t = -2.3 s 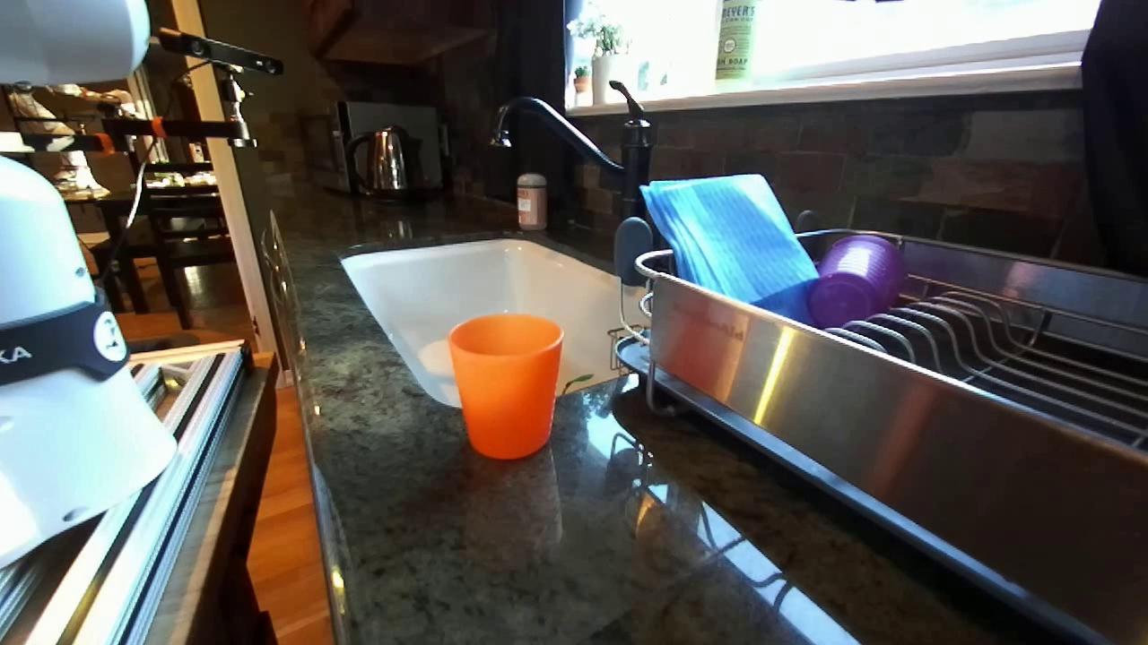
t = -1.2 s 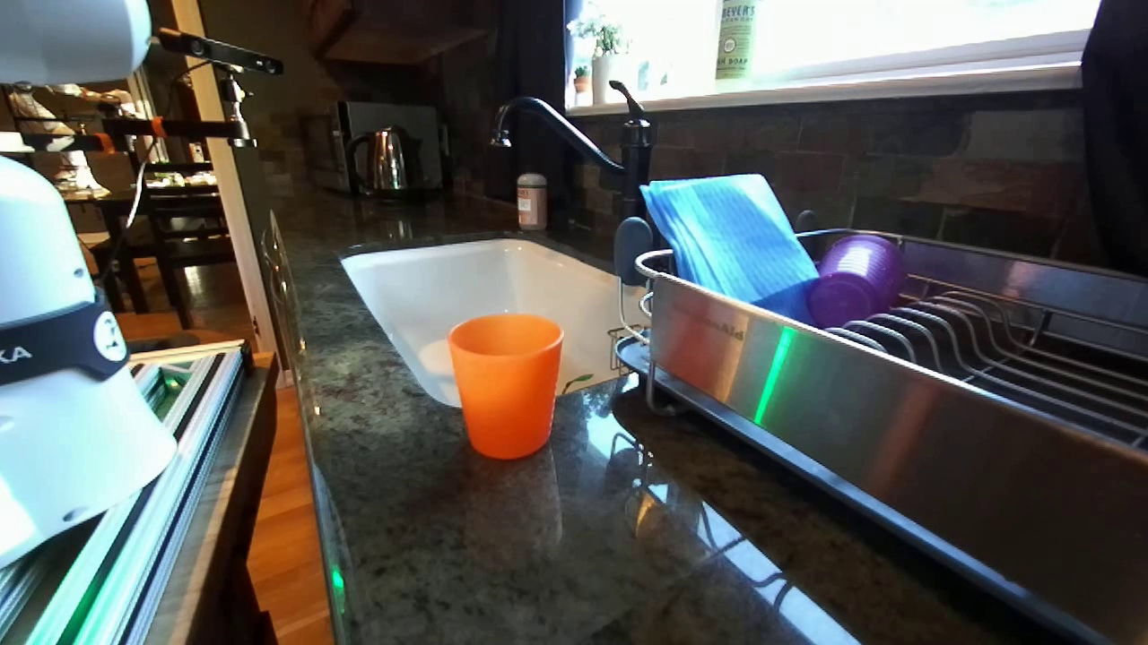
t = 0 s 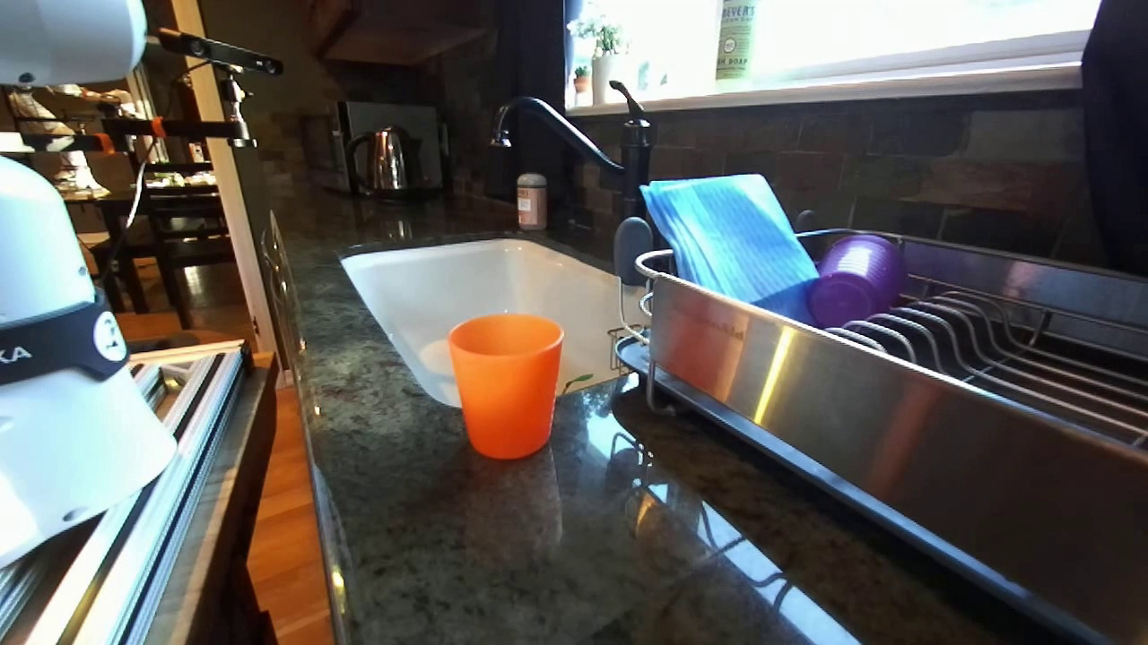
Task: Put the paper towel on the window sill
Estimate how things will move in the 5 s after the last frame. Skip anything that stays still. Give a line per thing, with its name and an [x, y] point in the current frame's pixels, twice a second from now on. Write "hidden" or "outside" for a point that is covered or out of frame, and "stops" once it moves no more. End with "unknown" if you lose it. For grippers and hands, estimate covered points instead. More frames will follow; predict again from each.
white paper towel roll: hidden hidden hidden [1053, 47] [964, 48] [935, 49] [1000, 49] [1062, 50] hidden hidden hidden
metal wire paper towel holder: hidden hidden hidden [1055, 86] [963, 114] [923, 144] [967, 170] [1008, 193] [1003, 189] [998, 207] [990, 251]
purple plastic cup: [856, 283] [856, 283] [856, 283] [856, 283] [856, 283] [848, 285] [833, 289] [818, 292] stops
blue dish cloth: [732, 245] [732, 245] [732, 245] [732, 245] [730, 245] [726, 242] [720, 236] stops

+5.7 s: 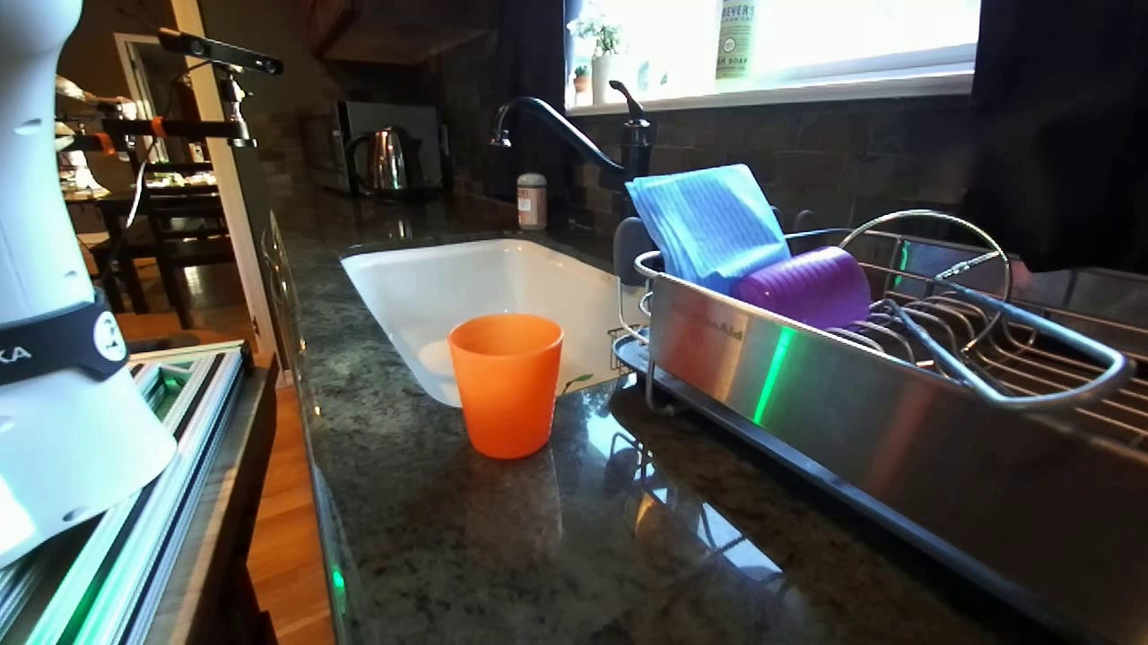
white paper towel roll: hidden hidden hidden hidden [903, 20] [905, 36] [890, 33] [870, 34] [863, 34] [863, 37] [872, 38]

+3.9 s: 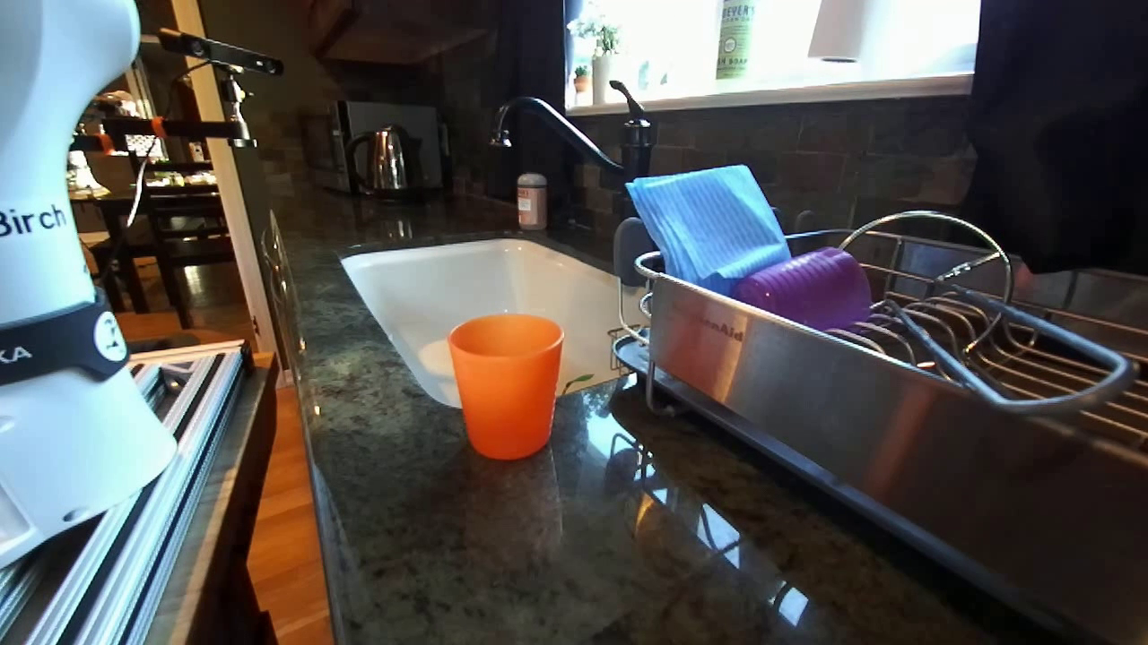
white paper towel roll: [863, 34] [863, 36] [870, 38] [895, 37] [896, 37] [891, 35] [902, 35] stops

